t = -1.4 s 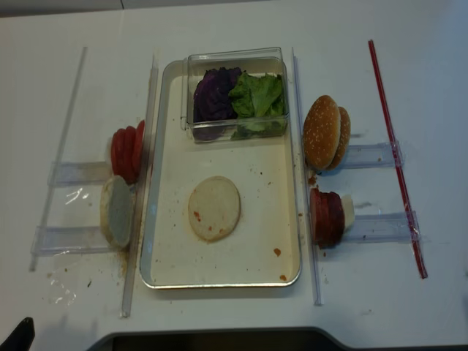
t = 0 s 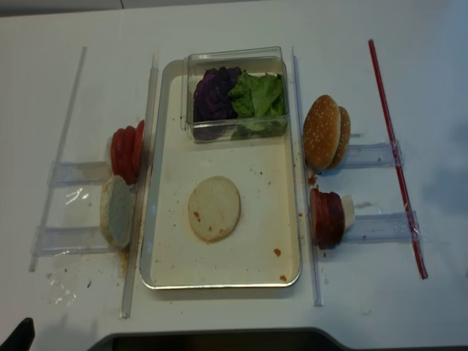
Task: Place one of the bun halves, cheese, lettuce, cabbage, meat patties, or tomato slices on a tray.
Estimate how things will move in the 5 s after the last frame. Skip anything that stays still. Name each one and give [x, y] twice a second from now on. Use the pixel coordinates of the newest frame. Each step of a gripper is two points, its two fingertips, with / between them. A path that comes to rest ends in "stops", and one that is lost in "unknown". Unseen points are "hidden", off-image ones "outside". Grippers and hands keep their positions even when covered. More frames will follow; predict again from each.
right gripper: outside outside [295, 51]/[339, 49] [248, 66]/[287, 62] [233, 78]/[268, 76] [235, 93]/[270, 93] [237, 102]/[273, 101] [242, 99]/[278, 100] [244, 106]/[275, 107] [253, 107]/[268, 107] [256, 102]/[262, 102]

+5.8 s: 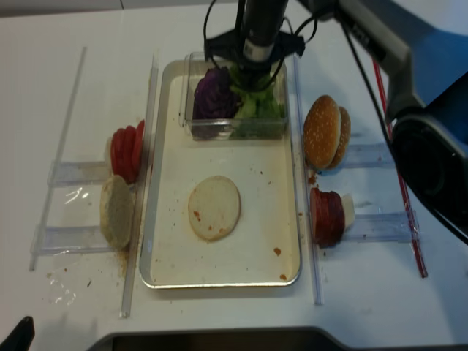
green lettuce leaf: [253, 85] [247, 55] [231, 73] [215, 120] [210, 153] [208, 181] [207, 199] stops
right gripper: [249, 86]/[254, 86] [246, 52]/[252, 52] [229, 68]/[235, 68] [211, 113]/[216, 113] [205, 146]/[211, 146] [204, 174]/[210, 174] [203, 193]/[209, 193] [202, 198]/[212, 196] [184, 197]/[225, 181] [185, 173]/[229, 156] [215, 129]/[260, 116]

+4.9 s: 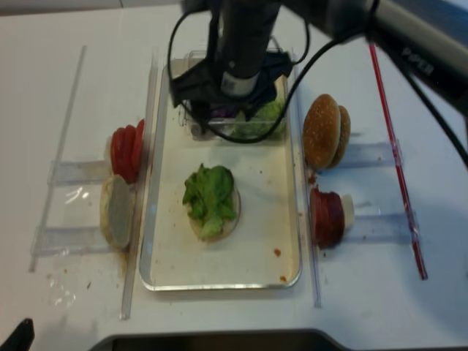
right gripper: [203, 134]/[247, 120] [279, 104]/[327, 97] [349, 81]/[399, 80] [396, 81]/[449, 80] [406, 104]/[459, 99] outside outside outside outside outside outside

